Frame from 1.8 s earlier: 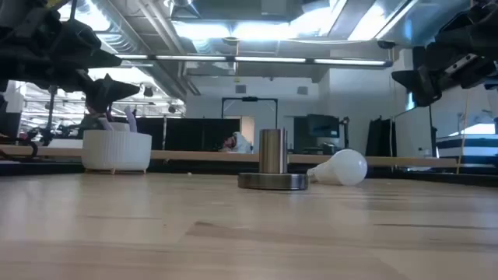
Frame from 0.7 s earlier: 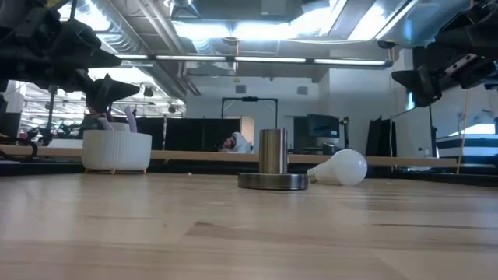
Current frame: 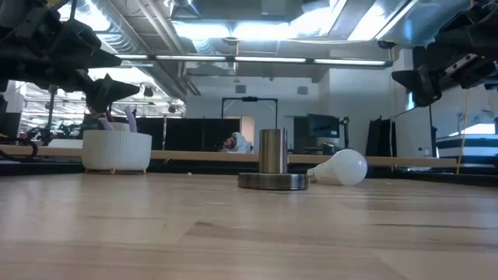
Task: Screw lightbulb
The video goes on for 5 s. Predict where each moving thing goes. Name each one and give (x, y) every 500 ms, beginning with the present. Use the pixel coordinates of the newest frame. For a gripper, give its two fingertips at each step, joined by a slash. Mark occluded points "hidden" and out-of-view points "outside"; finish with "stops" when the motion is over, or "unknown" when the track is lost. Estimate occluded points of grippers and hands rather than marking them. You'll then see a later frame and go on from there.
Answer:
robot's left gripper: (140, 92)/(123, 66) (145, 66)/(128, 35) (146, 68)/(134, 35) (148, 77)/(140, 48) (184, 59)/(180, 36) (218, 86)/(216, 66) (252, 136)/(253, 124) (265, 160)/(269, 154) (275, 163)/(280, 159) (274, 167)/(279, 166) (275, 166)/(279, 165)
robot's right gripper: (433, 41)/(391, 77) (411, 40)/(384, 78) (390, 62)/(379, 91) (385, 65)/(376, 93) (363, 54)/(358, 79) (372, 36)/(358, 77) (361, 57)/(355, 94) (354, 75)/(351, 98) (350, 107)/(348, 120) (351, 145)/(351, 150) (334, 154)/(340, 155)

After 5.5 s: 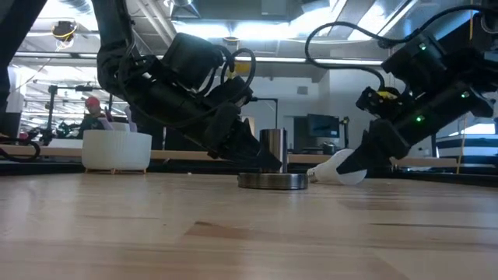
white light bulb: (340, 168) (340, 168) (339, 158) (332, 134) (321, 105) (311, 76) (308, 64) (307, 57) (310, 55) (310, 49) hidden
robot's left gripper: (275, 167)/(278, 166) (274, 168)/(278, 167) (275, 165)/(277, 166) (266, 151)/(267, 151) (254, 90)/(256, 85) (272, 59)/(274, 49) (286, 76)/(290, 63) (287, 75)/(288, 70) (288, 74)/(288, 70) (288, 72)/(289, 68) (288, 42)/(289, 36)
robot's right gripper: (331, 169)/(338, 167) (330, 169)/(337, 166) (332, 164)/(336, 163) (329, 110)/(329, 116) (320, 69)/(318, 83) (311, 65)/(308, 82) (309, 47)/(304, 66) (308, 46)/(303, 65) (308, 36)/(303, 60) outside/(324, 25) (352, 30)/(346, 53)

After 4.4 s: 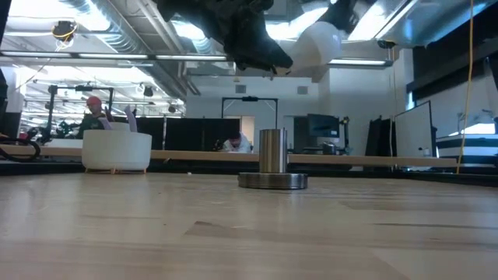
white light bulb: (310, 49) hidden hidden hidden hidden hidden (291, 30) (280, 73) (277, 86) (274, 96) (273, 105)
robot's left gripper: (289, 71)/(290, 67) (287, 57)/(288, 52) (293, 8)/(295, 0) outside outside (293, 12)/outside (259, 31)/(260, 18) (247, 31)/(248, 20) (245, 45)/(247, 37) stops
robot's right gripper: outside/(312, 29) (361, 27)/(353, 51) outside outside outside outside (266, 17)/(265, 36) (266, 53)/(265, 69) (258, 61)/(256, 77) (255, 70)/(254, 85) (252, 85)/(252, 98)

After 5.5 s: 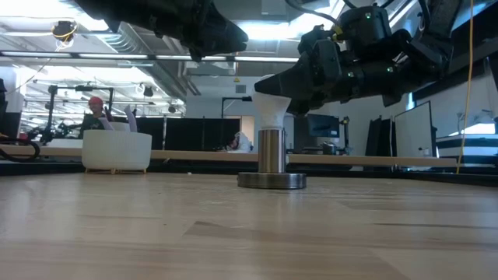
white light bulb: (272, 105) (272, 105) (271, 105) (271, 105) (271, 105) (271, 105) (271, 105) (271, 105) (271, 105) (272, 92) (275, 30)
metal lamp base with socket: (272, 163) (271, 163) (271, 163) (271, 163) (271, 163) (271, 163) (271, 163) (271, 163) (271, 163) (269, 152) (260, 95)
robot's left gripper: (247, 48)/(249, 40) (235, 76)/(237, 67) (235, 119)/(238, 113) (239, 139)/(241, 133) (251, 175)/(253, 174) (250, 180)/(253, 180) (252, 178)/(255, 178) (260, 166)/(266, 163) (279, 159)/(287, 154) (279, 157)/(284, 155) (279, 91)/(277, 77)
robot's right gripper: (252, 94)/(252, 105) (252, 92)/(252, 104) (252, 92)/(252, 104) (252, 92)/(252, 103) (252, 93)/(252, 104) (251, 98)/(254, 110) (251, 100)/(257, 110) (250, 100)/(256, 109) (250, 96)/(255, 105) (250, 90)/(255, 100) (265, 6)/(254, 32)

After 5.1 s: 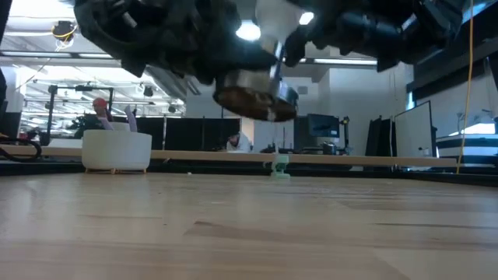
white light bulb: (276, 17) (279, 2) hidden (272, 2) (269, 15) (266, 27) (265, 44) (268, 70) (273, 88) (277, 83) (278, 69)
metal lamp base with socket: (258, 84) (257, 68) (260, 33) (263, 54) (257, 66) (252, 78) (255, 97) (266, 126) (269, 143) (272, 137) (274, 124)
robot's left gripper: (279, 78)/(274, 60) (284, 58)/(277, 39) (285, 21)/outside (285, 46)/(282, 26) (269, 63)/(274, 51) (264, 72)/(271, 62) (264, 78)/(271, 70) (280, 117)/(287, 113) (280, 135)/(286, 133) (281, 130)/(288, 127) (283, 125)/(289, 121)
robot's right gripper: outside/(252, 18) outside/(247, 2) outside outside/(244, 3) (243, 10)/(244, 37) (244, 34)/(253, 55) (242, 31)/(250, 51) (253, 75)/(256, 87) (254, 95)/(257, 106) (256, 103)/(259, 114) (282, 94)/(280, 105)

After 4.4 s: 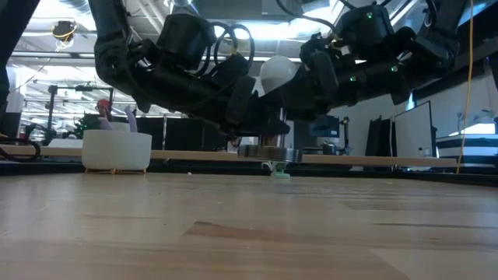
white light bulb: (277, 86) (278, 72) (279, 64) hidden hidden hidden hidden hidden hidden hidden hidden
metal lamp base with socket: (272, 140) (274, 127) (279, 97) (288, 40) (286, 30) (285, 24) (284, 19) (284, 17) (285, 20) (285, 23) (278, 38)
robot's left gripper: (281, 130)/(288, 127) (282, 127)/(289, 123) (290, 87)/(291, 74) (304, 33)/(299, 9) (302, 19)/outside (301, 20)/outside (300, 16)/outside (298, 5)/outside (298, 10)/outside (298, 15)/outside (295, 30)/(294, 8)
robot's right gripper: (256, 103)/(259, 115) (277, 98)/(276, 109) (314, 26)/(298, 50) outside outside outside outside outside outside outside outside

